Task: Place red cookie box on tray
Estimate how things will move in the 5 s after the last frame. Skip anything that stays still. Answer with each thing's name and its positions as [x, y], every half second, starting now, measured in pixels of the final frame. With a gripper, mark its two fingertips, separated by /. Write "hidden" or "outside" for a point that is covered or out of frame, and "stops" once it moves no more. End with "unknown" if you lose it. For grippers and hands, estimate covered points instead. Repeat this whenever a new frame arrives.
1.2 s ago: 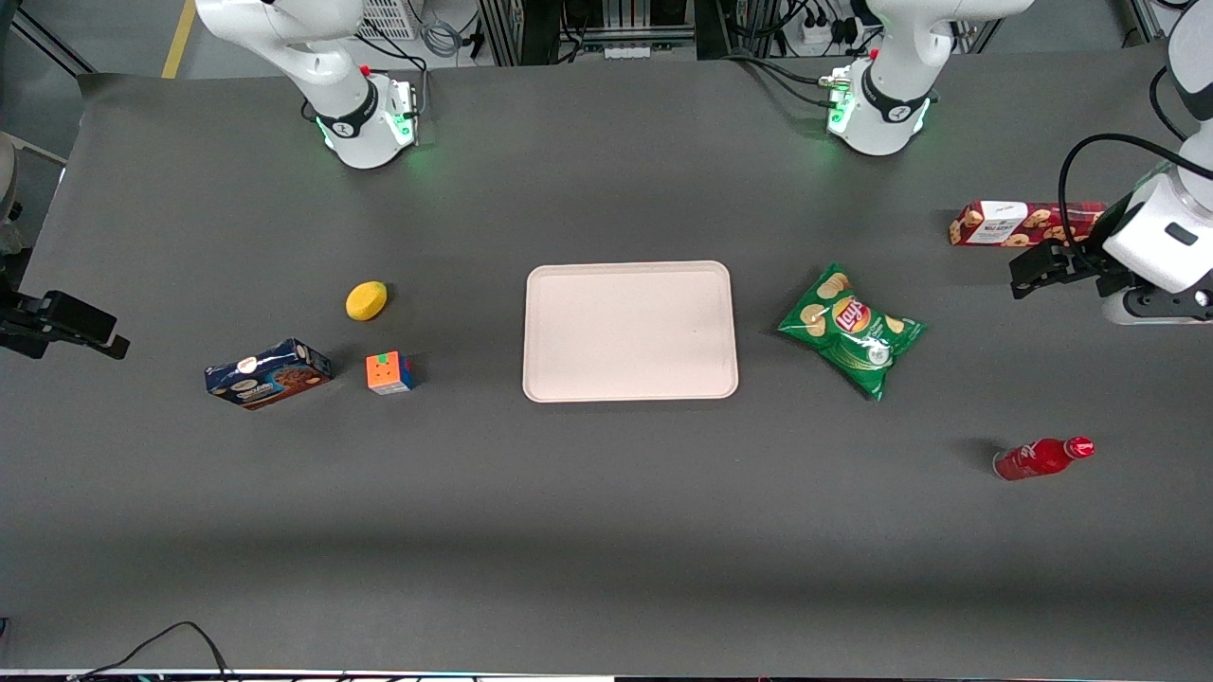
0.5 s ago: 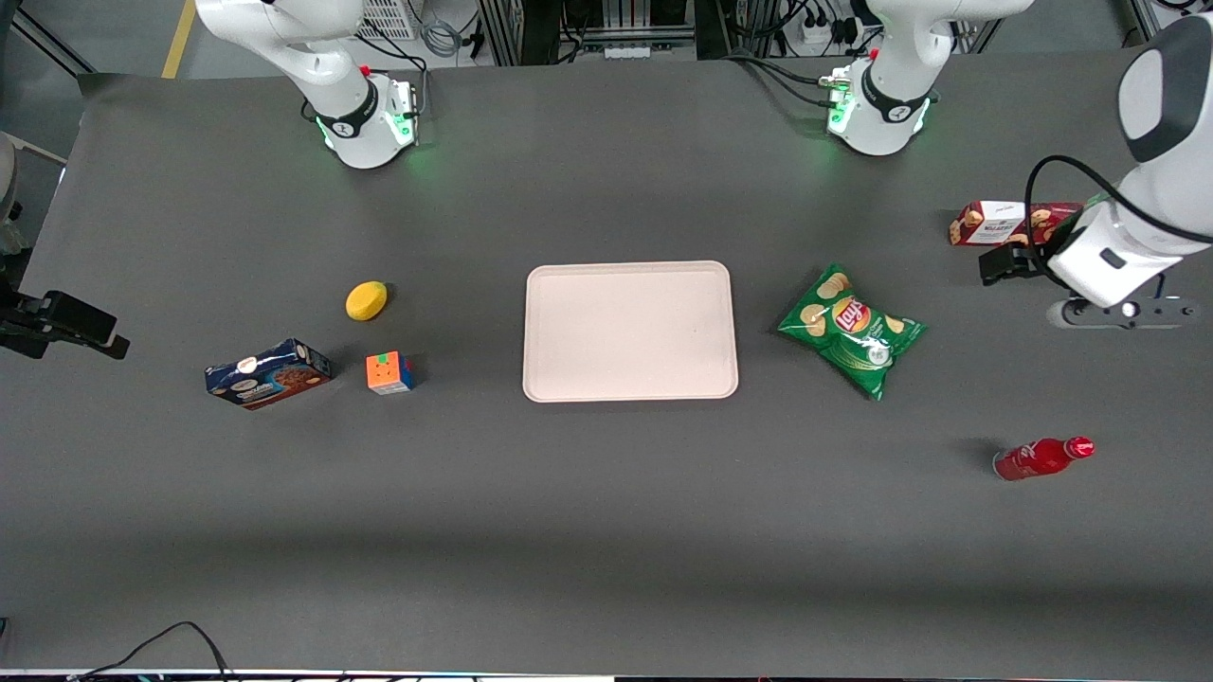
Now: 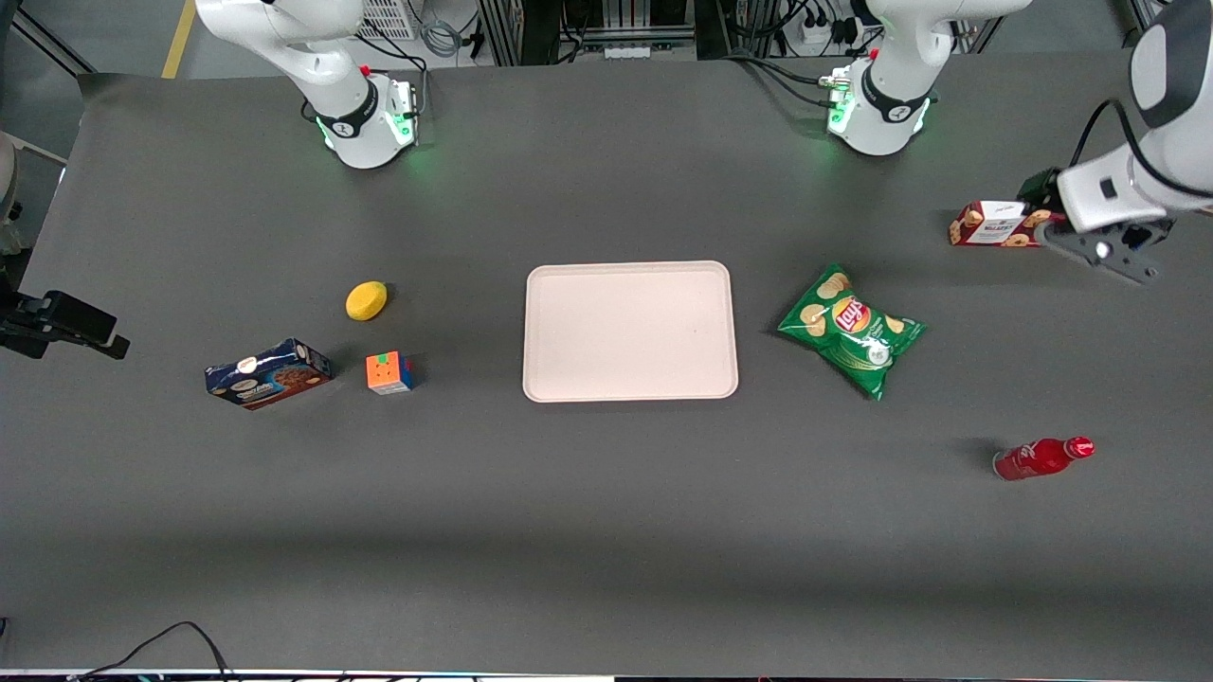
red cookie box: [1027, 224] [1027, 224] [1027, 224] [1027, 224] [1027, 224] [1027, 224] [1027, 226] [1026, 229] [1025, 234] [1012, 267] [905, 294]
gripper: [1027, 213]/[1093, 240] [1032, 181]/[1066, 229] [1062, 167]/[1080, 216] [1049, 188]/[1062, 235] [1044, 189]/[1054, 234] [1042, 194]/[1051, 238] [1037, 198]/[1047, 238] [1037, 216]/[1039, 224] [1040, 223]/[1043, 228] [1039, 250]/[1044, 256] [919, 267]/[926, 270]

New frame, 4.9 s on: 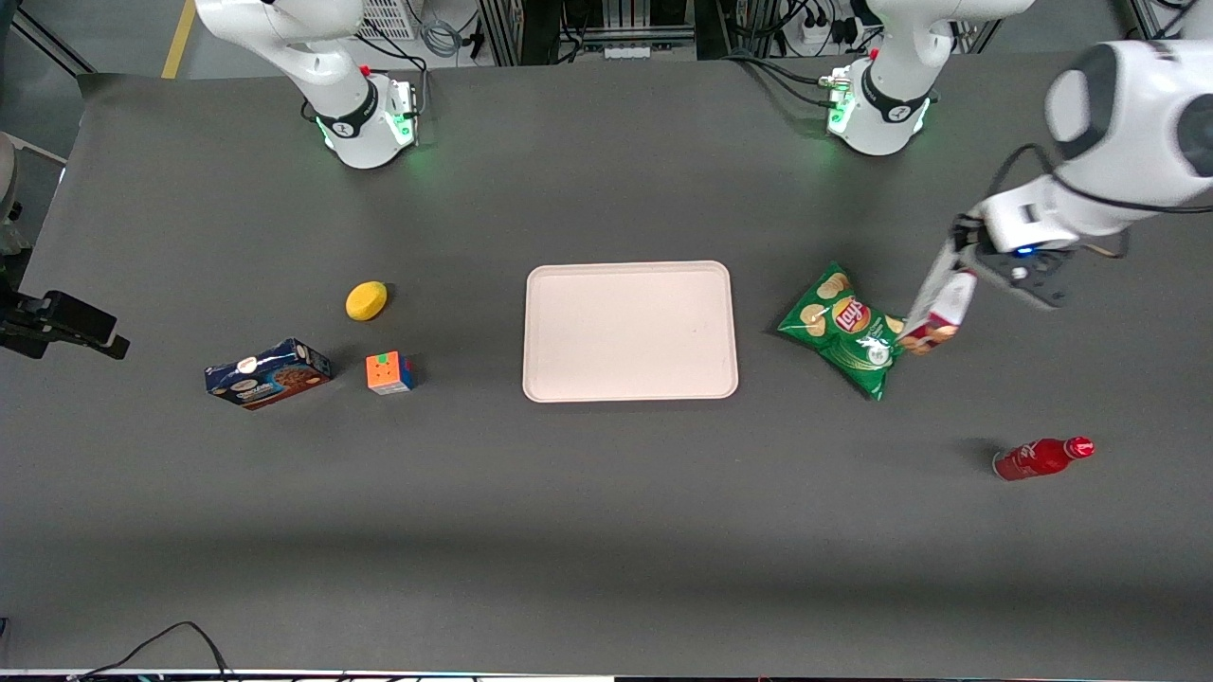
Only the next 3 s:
red cookie box: [944, 290] [794, 306] [731, 310] [712, 309] stops
gripper: [962, 265]/[968, 269] [795, 275]/[802, 276] [714, 299]/[720, 299] [706, 299]/[712, 299] [708, 301]/[714, 301] [707, 308]/[724, 307] [705, 321]/[756, 318]

